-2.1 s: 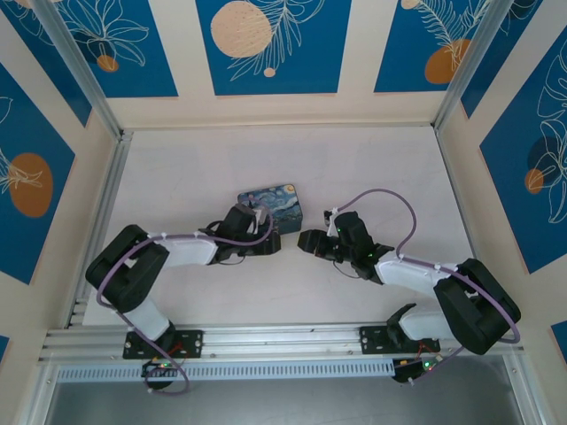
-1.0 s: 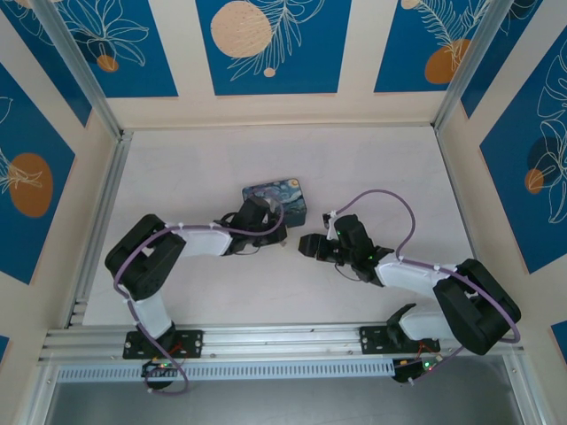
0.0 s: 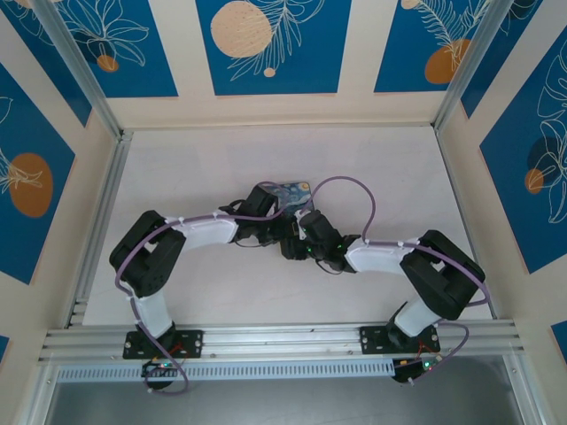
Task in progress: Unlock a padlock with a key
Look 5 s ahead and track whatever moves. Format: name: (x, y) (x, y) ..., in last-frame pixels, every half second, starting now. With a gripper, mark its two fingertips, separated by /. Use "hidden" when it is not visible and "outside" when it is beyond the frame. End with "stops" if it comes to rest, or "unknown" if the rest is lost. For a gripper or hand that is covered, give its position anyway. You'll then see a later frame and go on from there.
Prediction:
blue Starry Night tin box: (284, 207) (285, 206) (288, 206) (288, 207) (288, 207) (288, 207) (283, 201) (280, 201) stops
small blue padlock: hidden hidden hidden (291, 236) (291, 236) (291, 236) (288, 229) (287, 228) (285, 226) (286, 225) (291, 226)
robot's left gripper: (291, 235)/(293, 234) (291, 235)/(293, 234) (295, 233)/(297, 232) (294, 234)/(296, 234) (284, 241)/(299, 235) (268, 233)/(290, 226) (248, 228)/(273, 220) (243, 217)/(268, 208) (241, 216)/(266, 206) stops
robot's right gripper: (288, 239)/(301, 237) (291, 238)/(298, 237) (297, 237)/(297, 237) (298, 233)/(304, 238) (309, 226)/(317, 232) (306, 223)/(315, 229) (294, 202)/(303, 208) (289, 224)/(299, 227) (285, 225)/(295, 225) (284, 220)/(293, 220) (292, 223)/(296, 224)

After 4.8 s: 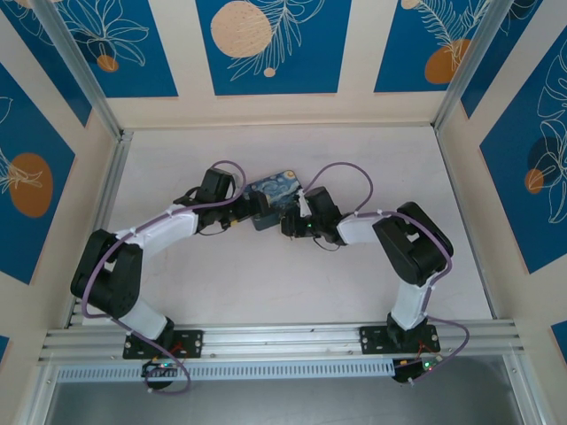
blue Starry Night tin box: (276, 200) (281, 205) (283, 206) (283, 206) (283, 206) (283, 206) (284, 207) (286, 207) (288, 206) stops
robot's right gripper: (288, 221)/(296, 221) (297, 227)/(301, 228) (314, 228)/(322, 231) (304, 231)/(310, 234) (298, 225)/(303, 226) (298, 225)/(301, 226) (298, 226)/(299, 226) (300, 227)/(301, 227) (301, 227)/(301, 227) (302, 224)/(302, 224) (305, 220)/(305, 220)

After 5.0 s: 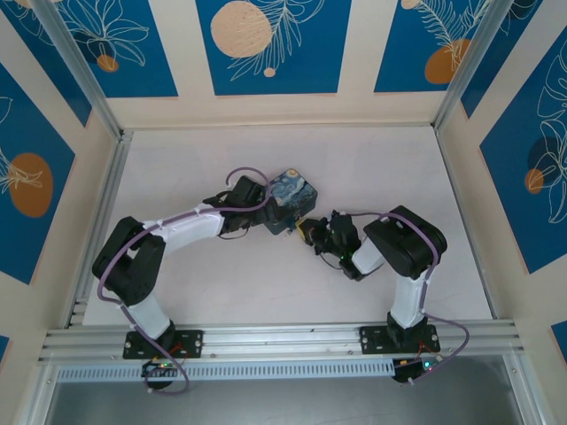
small blue padlock: (291, 226) (291, 223) (291, 223) (291, 223) (291, 222) (292, 221) (298, 215) (317, 199) (326, 208) (335, 218) (340, 224)
small silver key: (286, 234) (285, 233) (285, 234) (285, 234) (286, 233) (288, 231) (289, 230) hidden hidden hidden (333, 226)
robot's left gripper: (243, 219)/(272, 211) (245, 219)/(273, 210) (245, 219)/(273, 210) (247, 219)/(274, 210) (247, 219)/(275, 210) (247, 219)/(275, 210) (251, 219)/(277, 210) (253, 219)/(279, 210) (252, 219)/(279, 210) (234, 211)/(265, 205) (154, 204)/(190, 198)
robot's right gripper: (304, 220)/(304, 220) (320, 205)/(320, 205) (311, 214)/(315, 221) (298, 218)/(304, 225) (298, 215)/(303, 220) (301, 215)/(303, 217) (309, 207)/(309, 208) (328, 193)/(328, 193) (355, 217)/(362, 230) (373, 199)/(389, 225) (395, 198)/(419, 221)

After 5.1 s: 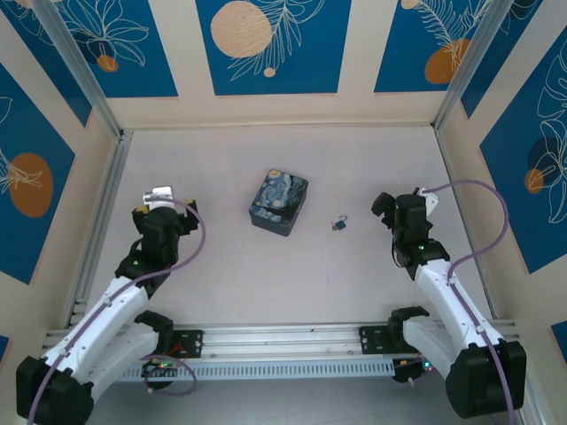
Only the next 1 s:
robot's left gripper: (145, 207)/(182, 201) (153, 214)/(185, 211) (167, 203)/(198, 203)
robot's right gripper: (396, 197)/(423, 218) (390, 209)/(420, 223) (369, 201)/(398, 206)

